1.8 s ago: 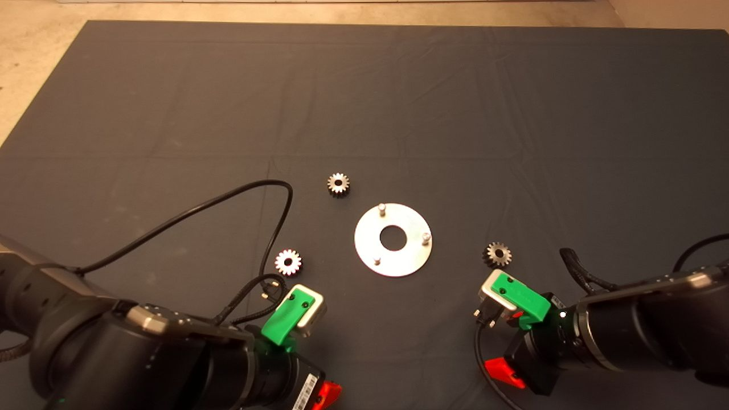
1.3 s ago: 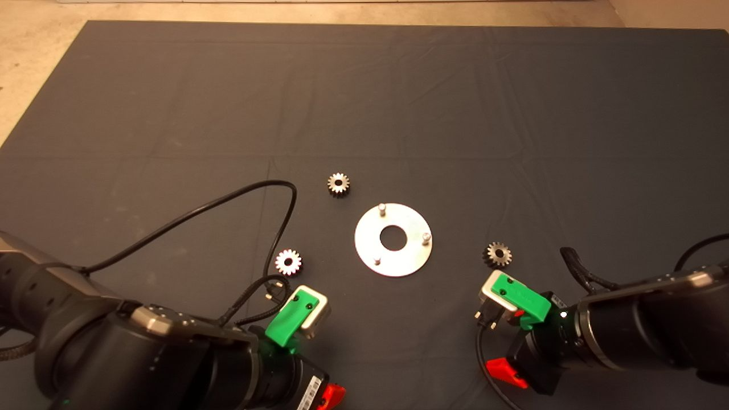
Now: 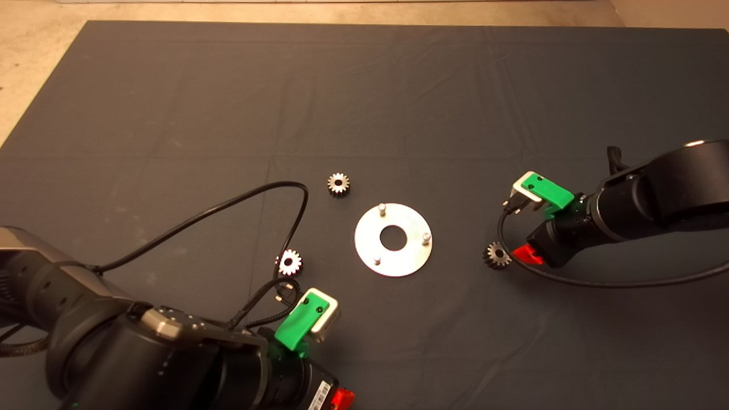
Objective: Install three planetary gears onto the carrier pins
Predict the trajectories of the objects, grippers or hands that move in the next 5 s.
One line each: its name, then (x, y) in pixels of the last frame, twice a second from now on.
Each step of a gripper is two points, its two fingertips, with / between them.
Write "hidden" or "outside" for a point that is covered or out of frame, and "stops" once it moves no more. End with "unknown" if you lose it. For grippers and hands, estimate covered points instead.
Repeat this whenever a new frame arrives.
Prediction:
robot's right gripper: (515, 254)/(544, 228) (508, 264)/(535, 237) (503, 284)/(528, 257) (503, 273)/(526, 246) (490, 267)/(513, 240) (484, 264)/(505, 240) (489, 266)/(506, 244) (495, 276)/(510, 257) stops

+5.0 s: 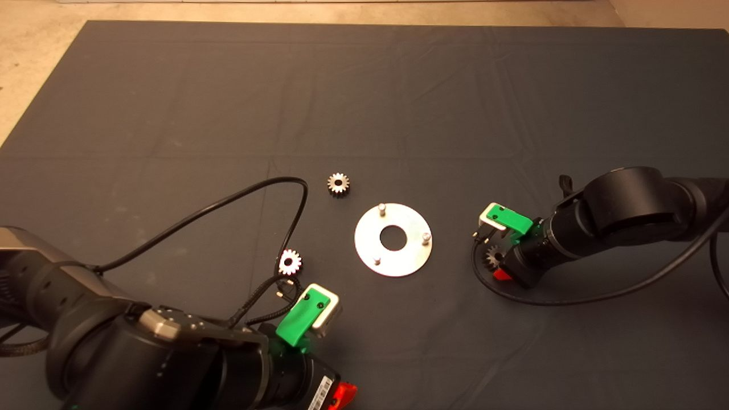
small steel gear: (498, 255) (498, 255) (498, 255) (498, 255) (498, 256) (498, 258) (498, 260) (483, 256) (450, 247) (435, 240) (431, 236)
robot's right gripper: (498, 273)/(509, 259) (497, 271)/(508, 257) (497, 268)/(507, 255) (497, 267)/(507, 255) (498, 267)/(506, 256) (497, 271)/(504, 260) (502, 270)/(508, 257) (481, 269)/(487, 255) (445, 254)/(451, 241) (436, 250)/(443, 237) (434, 244)/(441, 232)

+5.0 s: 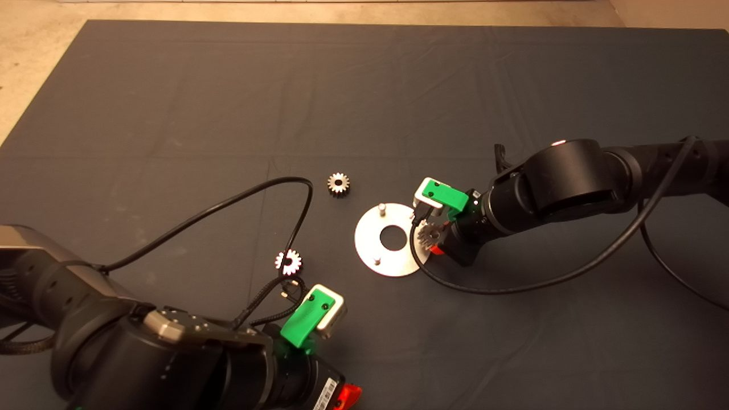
robot's right gripper: (434, 244)/(441, 232) (433, 242)/(440, 231) (433, 240)/(440, 229) (430, 240)/(437, 229) (428, 238)/(435, 227) (427, 236)/(434, 225) (427, 237)/(435, 225) (426, 238)/(436, 223) (425, 240)/(438, 220) (447, 253)/(461, 229) (556, 283)/(573, 257)

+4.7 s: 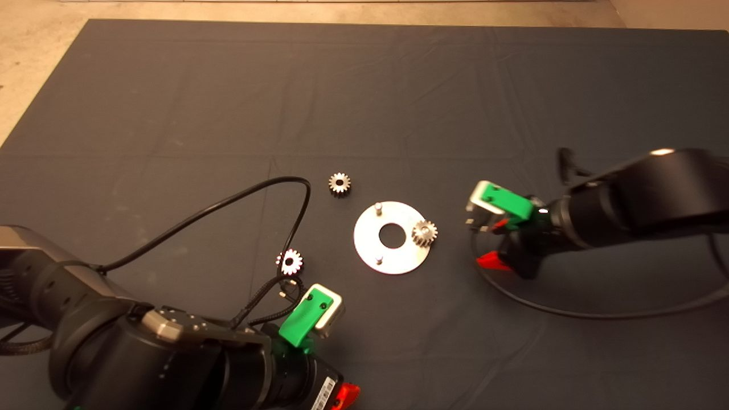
robot's left gripper: (304, 355)/(351, 388) (306, 331)/(351, 368) (243, 297)/(278, 338) (213, 264)/(248, 303) (215, 259)/(250, 295) (238, 253)/(274, 287) (246, 253)/(281, 285) (262, 249)/(296, 280) stops
robot's right gripper: (481, 259)/(495, 234) (566, 290)/(584, 263) (593, 290)/(614, 266) stops

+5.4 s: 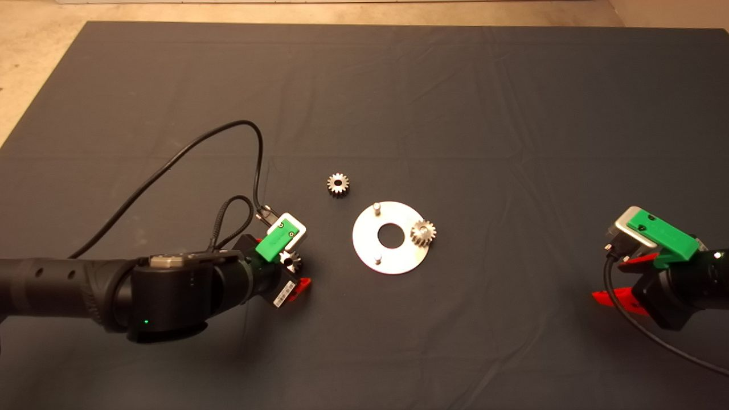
small steel gear: (288, 263) (288, 263) (288, 263) (289, 263) (289, 263) (289, 263) (289, 265) (300, 283) (341, 292) (359, 283) (373, 273)
robot's left gripper: (271, 249)/(305, 277) (273, 257)/(302, 281) (274, 257)/(300, 278) (277, 259)/(297, 275) (279, 260)/(295, 273) (281, 261)/(294, 272) (283, 264)/(294, 274) (288, 279)/(298, 289) (335, 286)/(344, 296) (353, 277)/(361, 286) (363, 269)/(371, 278)
robot's right gripper: (598, 292)/(620, 269) (597, 292)/(619, 269) (597, 292)/(619, 269) (598, 292)/(621, 269) (599, 292)/(621, 269) (605, 292)/(628, 270) (605, 292)/(628, 270) (606, 292)/(629, 270) (606, 292)/(630, 270) (610, 292)/(634, 271) (617, 293)/(641, 271)

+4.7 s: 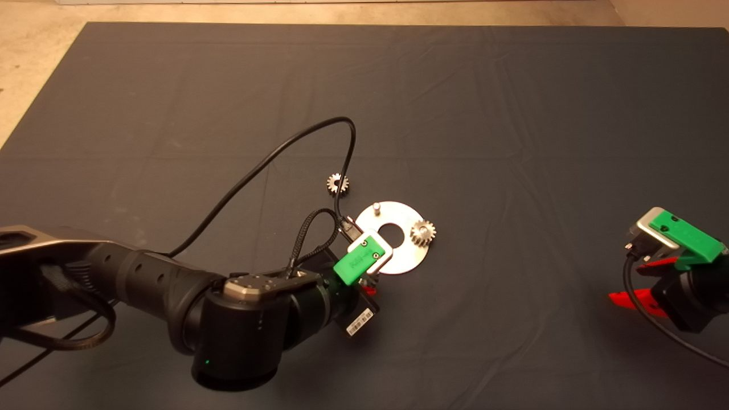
small steel gear: (366, 280) (376, 269) (377, 256) (375, 254) (375, 251) (379, 252) (380, 256) stops
robot's left gripper: (357, 274)/(365, 283) (368, 266)/(376, 274) (371, 253)/(379, 261) (370, 251)/(378, 259) (368, 247)/(376, 255) (373, 249)/(380, 256) stops
robot's right gripper: (614, 293)/(638, 271) (620, 293)/(644, 272) (621, 293)/(645, 272) (624, 294)/(648, 272) stops

